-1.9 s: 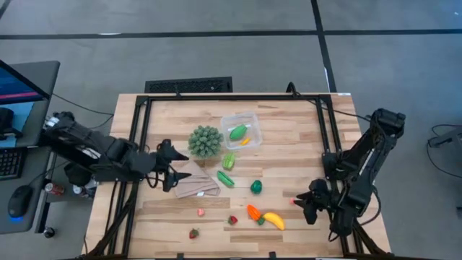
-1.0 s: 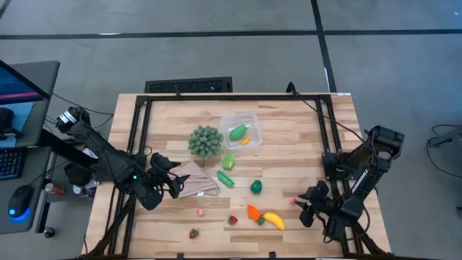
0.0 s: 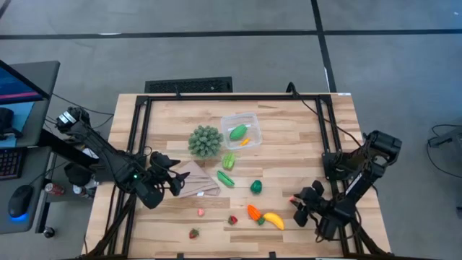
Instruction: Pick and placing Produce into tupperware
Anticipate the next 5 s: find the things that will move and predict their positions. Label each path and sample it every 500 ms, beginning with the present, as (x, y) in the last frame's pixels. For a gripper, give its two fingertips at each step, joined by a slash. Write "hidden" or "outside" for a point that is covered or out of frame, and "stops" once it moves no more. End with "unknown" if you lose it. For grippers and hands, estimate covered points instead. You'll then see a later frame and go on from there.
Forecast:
small pink toy fruit: (292, 199) (290, 197) (289, 195) (286, 183) (282, 165) (272, 151) (265, 139) (259, 134) (253, 134) (251, 134) (249, 136)
robot's right gripper: (291, 200)/(294, 196) (291, 199)/(293, 195) (288, 196)/(290, 193) (283, 185)/(286, 182) (279, 165)/(282, 162) (271, 150)/(274, 147) (261, 140)/(263, 137) (258, 127)/(260, 124) (248, 134)/(249, 131) stops

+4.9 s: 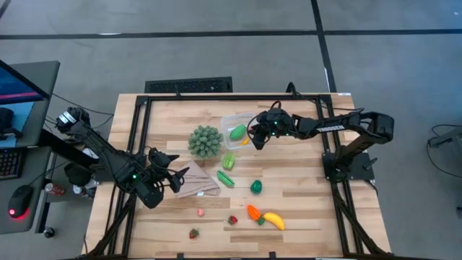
small pink toy fruit: (251, 135) (240, 142) stops
robot's left gripper: (180, 156)/(189, 167) (180, 156)/(189, 167) (181, 170)/(188, 182) (184, 188)/(186, 203) (188, 192)/(190, 206) (198, 204)/(202, 217) (200, 203)/(205, 215) stops
robot's right gripper: (248, 131)/(250, 128) (246, 133)/(250, 126) (248, 136)/(250, 130) (258, 143)/(259, 136) (263, 154)/(263, 148) (265, 159)/(264, 152) (272, 149)/(272, 142) (276, 149)/(276, 142) stops

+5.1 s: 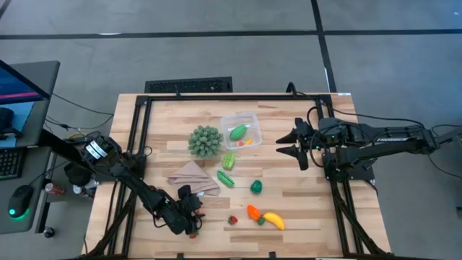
robot's left gripper: (202, 205)/(205, 216) (203, 208)/(204, 215) (203, 210)/(204, 215) (206, 212)/(207, 217) (213, 205)/(214, 210) (218, 189)/(219, 194) (228, 172)/(229, 177) (224, 161)/(224, 166) (234, 135)/(234, 140) (242, 124)/(243, 129) (245, 123)/(247, 127)
robot's right gripper: (276, 149)/(276, 142) (276, 149)/(276, 142) (276, 149)/(276, 142) (276, 149)/(276, 142) (276, 150)/(276, 143) (276, 150)/(276, 143) (276, 150)/(276, 143) (275, 151)/(275, 144) (269, 157)/(268, 150) (264, 157)/(263, 149) (265, 153)/(264, 145)

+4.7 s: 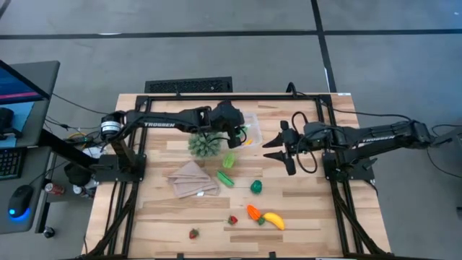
robot's left gripper: (243, 121)/(244, 126) (248, 130)/(250, 134) (253, 126)/(255, 130) (253, 127)/(256, 132) (261, 124)/(263, 131) (253, 123)/(254, 131) (228, 129)/(229, 139) (194, 119)/(195, 130) (164, 123)/(167, 132) (165, 129)/(167, 137) (165, 129)/(167, 138)
robot's right gripper: (263, 155)/(263, 147) (265, 153)/(264, 146) (266, 158)/(265, 150) (266, 158)/(265, 150) (271, 160)/(269, 152) (290, 157)/(289, 150) (289, 156)/(289, 149) (278, 160)/(278, 153) (270, 173)/(270, 166) (267, 186)/(266, 179) (262, 188)/(260, 181)

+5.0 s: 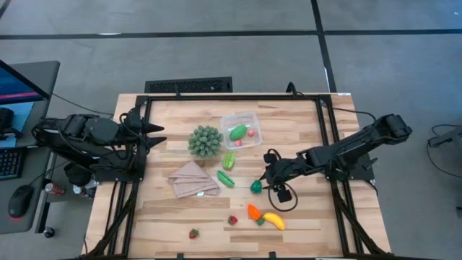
robot's right gripper: (262, 188)/(260, 181) (258, 184)/(254, 173) (262, 187)/(254, 177) (262, 190)/(254, 181) (261, 191)/(253, 181) (256, 192)/(248, 183) (257, 191)/(252, 181) (257, 189)/(252, 180) (256, 190)/(252, 181) (254, 193)/(251, 184) (248, 188)/(245, 179)

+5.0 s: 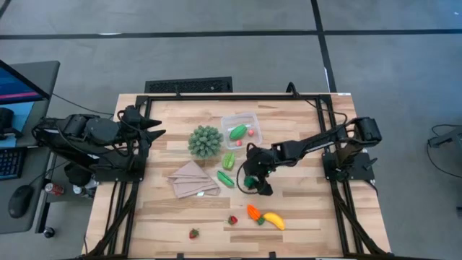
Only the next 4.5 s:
dark green toy bell pepper: (250, 182) (249, 154) (252, 131) (256, 117) (249, 115) (243, 117) (235, 118) stops
robot's right gripper: (248, 188)/(245, 179) (244, 162)/(243, 152) (248, 136)/(249, 127) (251, 121)/(253, 112) (243, 120)/(247, 112) (237, 120)/(241, 113) (229, 121)/(233, 114) (230, 123)/(234, 116) stops

